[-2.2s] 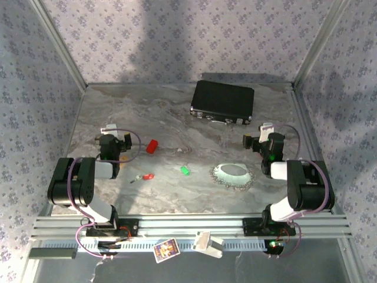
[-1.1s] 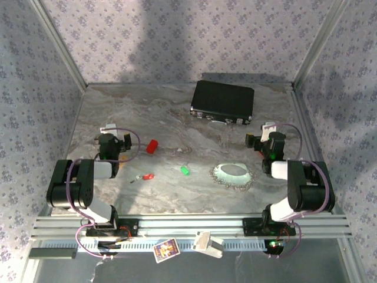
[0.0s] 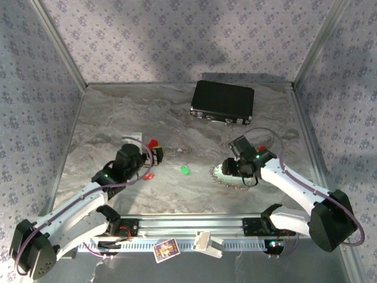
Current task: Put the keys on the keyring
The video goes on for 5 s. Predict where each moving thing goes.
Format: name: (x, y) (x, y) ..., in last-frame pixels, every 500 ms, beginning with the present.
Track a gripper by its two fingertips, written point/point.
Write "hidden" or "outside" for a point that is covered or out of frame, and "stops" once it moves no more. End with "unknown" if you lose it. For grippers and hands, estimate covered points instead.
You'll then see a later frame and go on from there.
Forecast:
metal keyring plate with small rings: (233, 176) (229, 173) (224, 171) (222, 169) stops
robot's left gripper: (140, 148)/(159, 148) (153, 159)/(172, 159) (154, 157)/(173, 157) (153, 157)/(172, 157) (149, 159)/(168, 157) (142, 160)/(161, 157) (140, 162)/(159, 158) stops
robot's right gripper: (226, 169)/(237, 171) (242, 182)/(253, 188) (229, 178)/(240, 183) (228, 169)/(240, 174) (214, 158)/(222, 164) (204, 155)/(210, 162) (204, 157)/(207, 161) (204, 157)/(207, 161) (205, 148)/(214, 148) (206, 159)/(213, 155) (203, 160)/(209, 156)

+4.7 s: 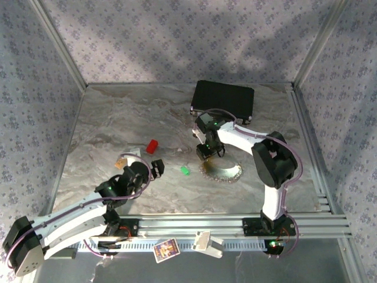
metal keyring plate with small rings: (221, 169) (221, 169) (221, 169) (220, 166) (209, 151) (202, 137) (198, 134) (197, 148) (193, 157) (185, 162) (181, 162)
robot's left gripper: (140, 164)/(159, 161) (141, 165)/(159, 161) (141, 165)/(159, 161) (140, 164)/(159, 160) (143, 148)/(162, 148) (142, 119)/(164, 122) (137, 110)/(157, 115) (158, 125)/(166, 135) (175, 142)/(178, 153) (177, 150)/(181, 157) (174, 152)/(177, 165)
robot's right gripper: (203, 157)/(210, 153) (203, 160)/(207, 157) (204, 161)/(206, 159) (206, 157)/(206, 157) (207, 140)/(207, 140) (207, 129)/(207, 128) (201, 125)/(202, 125) (191, 138)/(191, 137) (188, 144)/(188, 144) (185, 150)/(185, 150) (183, 153)/(183, 153)

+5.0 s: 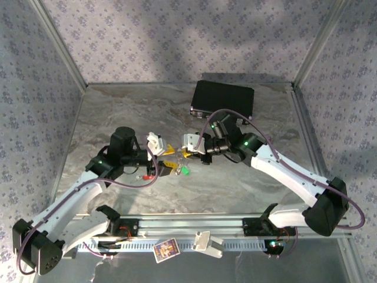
robot's left gripper: (174, 152)/(177, 165) (177, 158)/(178, 169) (177, 161)/(178, 170) (171, 148)/(174, 158) (171, 141)/(173, 150) (177, 153)/(178, 159) (179, 155)/(180, 160) (179, 158)/(179, 158) (180, 163)/(180, 163) (180, 161)/(180, 161) (179, 157)/(181, 163)
robot's right gripper: (183, 153)/(183, 153) (182, 156)/(182, 156) (182, 154)/(182, 154) (184, 152)/(184, 152) (185, 152)/(185, 152) (182, 156)/(182, 155) (181, 157)/(181, 157) (179, 158)/(179, 157) (188, 163)/(188, 155) (183, 161)/(183, 159) (184, 159)/(184, 159)

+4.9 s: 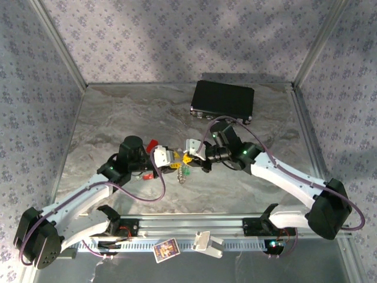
metal keyring plate with small rings: (183, 166) (183, 166) (183, 166) (182, 166) (183, 166) (181, 164) (179, 163) (177, 160) (182, 163) (185, 167) (184, 167)
robot's left gripper: (180, 158)/(181, 164) (180, 158)/(181, 164) (180, 159)/(181, 164) (181, 160)/(181, 164) (181, 159)/(181, 159) (182, 137)/(182, 137) (179, 144)/(179, 144) (184, 152)/(184, 152) (183, 155)/(183, 155) stops
robot's right gripper: (184, 160)/(184, 160) (183, 158)/(183, 158) (181, 160)/(181, 159) (181, 159)/(181, 159) (181, 159)/(181, 155) (191, 157)/(192, 150) (186, 158)/(187, 156) (184, 156)/(186, 150) (182, 159)/(184, 153) stops

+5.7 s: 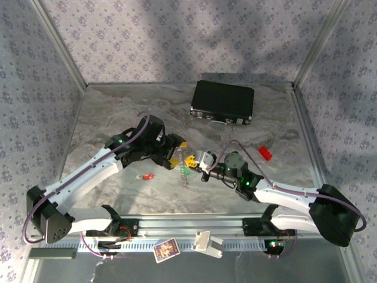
metal keyring plate with small rings: (183, 167) (184, 170) (186, 171) (187, 171) (188, 171) (190, 172) (190, 174) (186, 176) (184, 177) stops
robot's left gripper: (179, 160)/(185, 146) (158, 156)/(167, 149) (162, 162)/(170, 162) (170, 166)/(175, 171) (178, 165)/(181, 170) (181, 165)/(181, 165) (180, 166)/(180, 166) (179, 166)/(179, 166) (181, 167)/(181, 167) stops
robot's right gripper: (186, 160)/(186, 160) (186, 164)/(186, 164) (184, 161)/(184, 161) (184, 161)/(184, 161) (184, 162)/(184, 161) (184, 162)/(184, 161) (192, 158)/(194, 151) (194, 157)/(196, 151) (187, 166)/(188, 161) (186, 169)/(186, 165) (186, 168)/(186, 167)

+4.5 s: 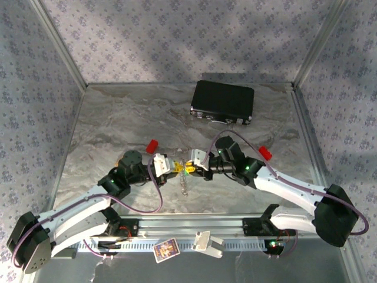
metal keyring plate with small rings: (183, 178) (186, 180) (185, 179) (184, 179) (180, 177) (170, 174) (160, 170) stops
robot's left gripper: (182, 168)/(182, 168) (182, 169)/(182, 169) (182, 168)/(182, 169) (182, 169)/(182, 169) (179, 160)/(179, 160) (150, 146)/(150, 146) (150, 154)/(150, 154) (152, 156)/(152, 156) (152, 157)/(152, 157) stops
robot's right gripper: (186, 169)/(186, 165) (186, 168)/(186, 168) (186, 169)/(186, 169) (184, 169)/(184, 169) (200, 155)/(206, 148) (191, 164)/(198, 162) (181, 160)/(190, 158) (191, 163)/(194, 155) (188, 170)/(187, 163) stops

